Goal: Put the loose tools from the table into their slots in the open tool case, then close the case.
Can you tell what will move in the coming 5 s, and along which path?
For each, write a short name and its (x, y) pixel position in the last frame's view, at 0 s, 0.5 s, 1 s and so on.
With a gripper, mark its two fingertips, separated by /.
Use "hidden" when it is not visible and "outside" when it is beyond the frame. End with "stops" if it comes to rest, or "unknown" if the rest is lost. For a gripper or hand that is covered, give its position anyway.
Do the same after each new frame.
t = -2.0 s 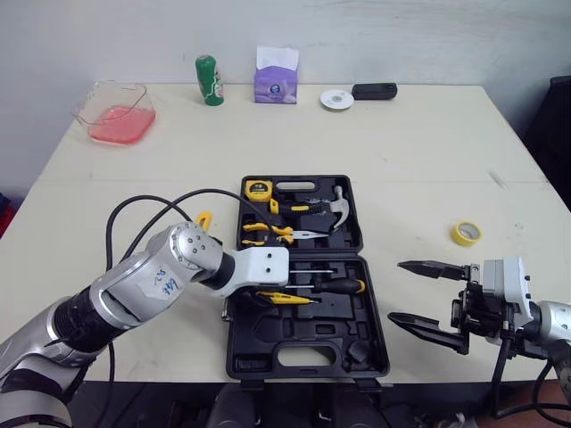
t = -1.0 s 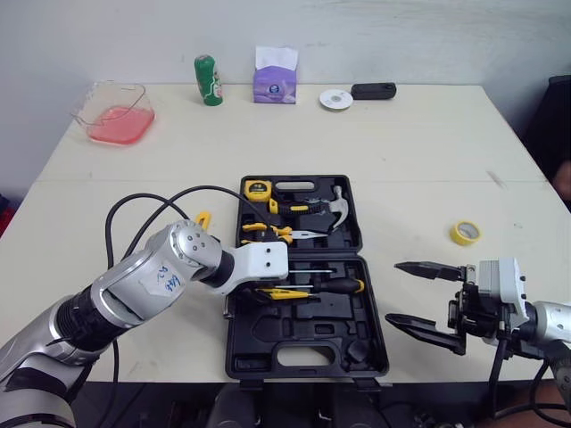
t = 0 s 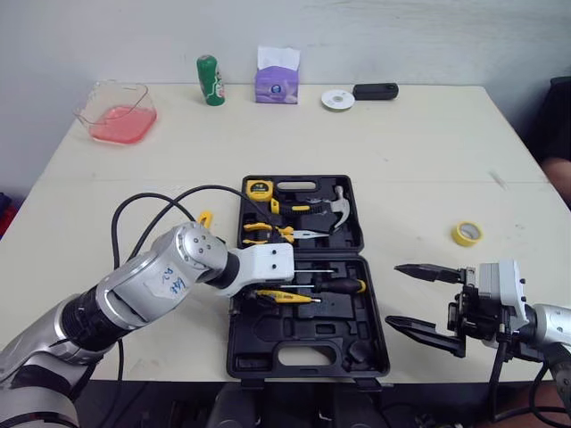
yellow voltage tester pen: (280, 296) (279, 298) (277, 300) (277, 300) (277, 300) (277, 301) (276, 302) (274, 302) (272, 303) stops
yellow utility knife: (194, 244) (194, 244) (194, 244) (193, 244) (194, 244) (195, 245) (193, 246) (190, 247) (187, 248) stops
yellow tape roll: (467, 234) (467, 234) (467, 234) (466, 233) (466, 233) (466, 234) (464, 233) (460, 232) (457, 230) (452, 229) (452, 229)
left gripper: (277, 304)/(278, 291) (276, 304)/(279, 292) (274, 303)/(280, 293) (269, 304)/(276, 294) (271, 303)/(277, 294) (275, 303)/(280, 294) (208, 295)/(197, 288) (94, 283)/(56, 279) (33, 276)/(0, 272) (30, 270)/(0, 266) (70, 259)/(16, 254)
right gripper: (385, 318)/(393, 267) (385, 318)/(394, 267) (386, 318)/(395, 267) (388, 317)/(398, 267) (389, 317)/(398, 267) (389, 310)/(401, 262) (432, 305)/(453, 266) (504, 303)/(537, 277) (542, 303)/(569, 282) (533, 292)/(569, 270) (484, 271)/(525, 250)

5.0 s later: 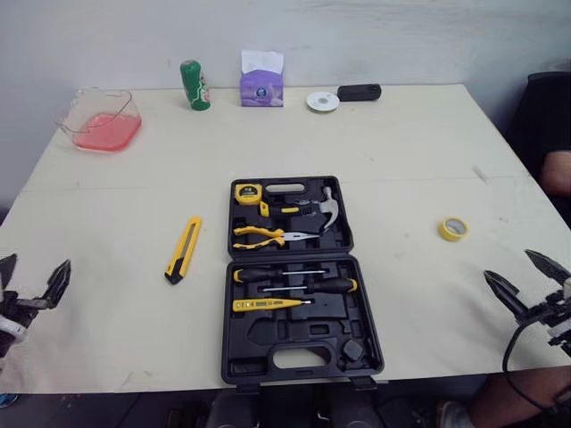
yellow utility knife: (184, 250) (186, 248) (186, 247) (193, 245) (210, 242) (228, 239) (247, 236) (290, 296) (297, 314) (296, 323) (295, 331)
yellow tape roll: (452, 229) (456, 230) (458, 230) (465, 234) stops
left gripper: (70, 259)/(16, 254) (175, 246)/(137, 236) (204, 251)/(170, 241) (210, 250)/(179, 242) (220, 251)/(197, 239) (232, 254)/(217, 235) (244, 256)/(237, 230) (285, 311)/(283, 284) (291, 328)/(291, 302) (289, 337)/(289, 310) (288, 342)/(289, 307)
right gripper: (484, 271)/(525, 250) (414, 261)/(443, 223) (389, 284)/(404, 235) (378, 288)/(391, 236) (381, 291)/(393, 239) (388, 294)/(400, 243) (394, 297)/(407, 247) (400, 318)/(411, 263) (406, 331)/(415, 274) (413, 342)/(419, 284) (418, 346)/(423, 289)

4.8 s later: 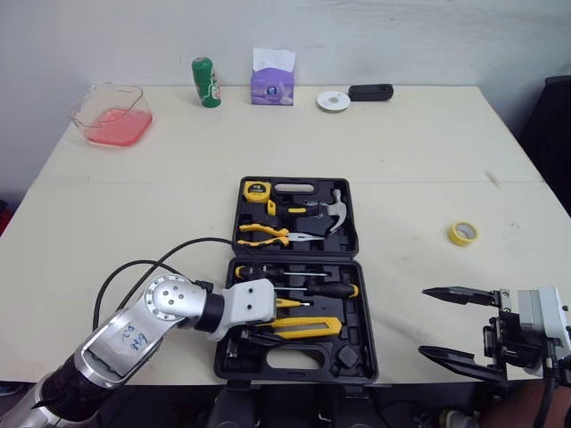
left gripper: (287, 342)/(287, 315) (289, 342)/(293, 294) (293, 325)/(294, 311) (294, 329)/(296, 317) (296, 332)/(298, 323) (297, 335)/(301, 329) (275, 309)/(271, 284) (224, 284)/(208, 251) (87, 274)/(41, 267) (69, 278)/(19, 282) (160, 250)/(125, 233)
right gripper: (418, 349)/(422, 291) (419, 342)/(425, 286) (418, 334)/(426, 282) (415, 340)/(421, 285) (413, 345)/(417, 288) (410, 350)/(412, 291) (436, 317)/(454, 269) (476, 292)/(504, 257) (555, 300)/(569, 276) outside (493, 264)/(525, 236)

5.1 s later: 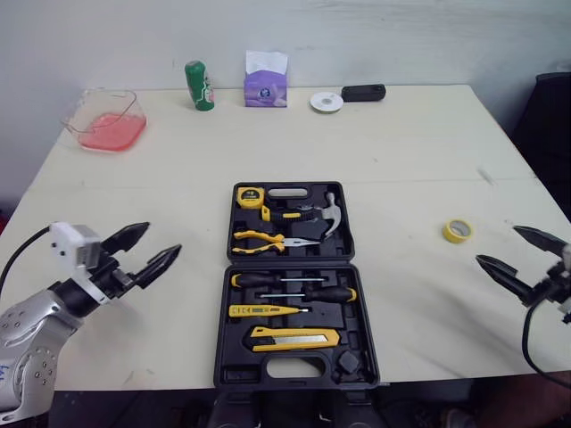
yellow tape roll: (457, 231) (458, 230) (456, 229) (454, 228) (455, 228) (457, 228) (459, 228) (457, 231) (447, 226) (421, 218) (370, 287)
left gripper: (181, 245)/(149, 223) (268, 259)/(252, 210) (277, 271)/(263, 220) (287, 283)/(275, 231) (290, 289)/(278, 236) (290, 294)/(280, 240) (291, 299)/(281, 243) (290, 303)/(280, 248) (290, 300)/(279, 245) (289, 307)/(279, 251) (284, 311)/(277, 254)
right gripper: (476, 257)/(513, 227) (462, 264)/(479, 230) (453, 258)/(467, 226) (444, 253)/(454, 222) (443, 252)/(452, 221) (444, 253)/(453, 222) (445, 254)/(454, 222) (447, 247)/(455, 229) (442, 237)/(448, 226) (418, 235)/(422, 220) (375, 307)/(376, 290)

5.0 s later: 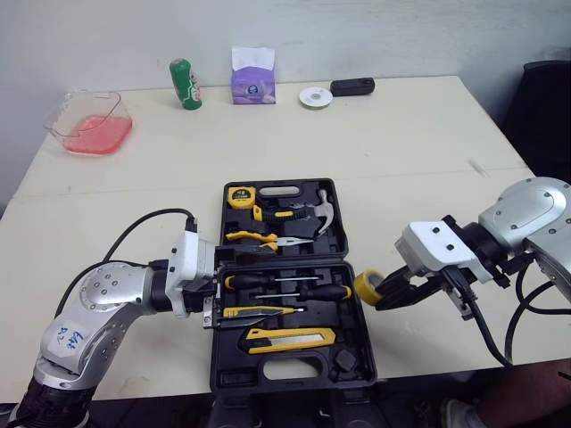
yellow tape roll: (370, 287) (352, 316) (352, 337) (351, 358) stops
left gripper: (284, 311)/(277, 254) (282, 327)/(277, 272) (272, 352)/(267, 292) (262, 378)/(258, 312) (258, 381)/(254, 315) (255, 378)/(252, 314) (255, 376)/(252, 312) (256, 375)/(252, 311) (258, 377)/(256, 312) (244, 374)/(245, 308) (239, 380)/(240, 315)
right gripper: (375, 307)/(376, 290) (360, 336)/(359, 318) (360, 356)/(358, 339) (360, 377)/(357, 360) (358, 378)/(355, 361) (356, 375)/(353, 358) (356, 375)/(353, 358) (361, 383)/(349, 354) (372, 381)/(352, 346) (350, 369)/(342, 354) (333, 364)/(330, 358)

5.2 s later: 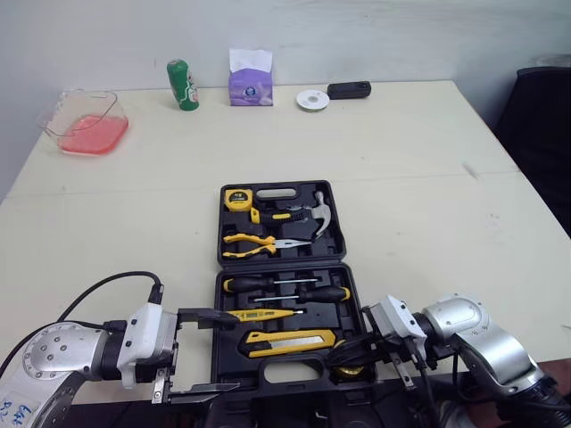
yellow voltage tester pen: (260, 315) (259, 315) (257, 315) (258, 313) (259, 312) (258, 310) (259, 309) (263, 296) (264, 290) stops
yellow utility knife: (286, 342) (285, 342) (282, 341) (283, 340) (284, 338) (284, 337) (284, 336) (287, 321) (288, 314) stops
yellow tape roll: (348, 358) (344, 360) (342, 358) (343, 357) (344, 356) (344, 355) (344, 353) (346, 338) (346, 329) stops
black tool case: (287, 291) (285, 292) (284, 292) (284, 290) (285, 288) (285, 288) (285, 287) (289, 274) (290, 268) stops
left gripper: (240, 385)/(240, 320) (238, 386)/(238, 321) (236, 376)/(235, 314) (214, 341)/(208, 295) (188, 301)/(177, 274) (199, 278)/(195, 270) (216, 267)/(214, 263) (225, 255)/(223, 252) (217, 248)/(209, 240) (200, 244)/(181, 227) (186, 241)/(158, 218)
right gripper: (327, 364)/(326, 358) (327, 367)/(326, 362) (327, 364)/(325, 358) (347, 325)/(346, 319) (373, 277)/(373, 272) (358, 270)/(358, 264) (342, 262)/(342, 257) (341, 251)/(341, 246) (350, 246)/(354, 236) (364, 247)/(375, 228) (376, 247)/(392, 221)

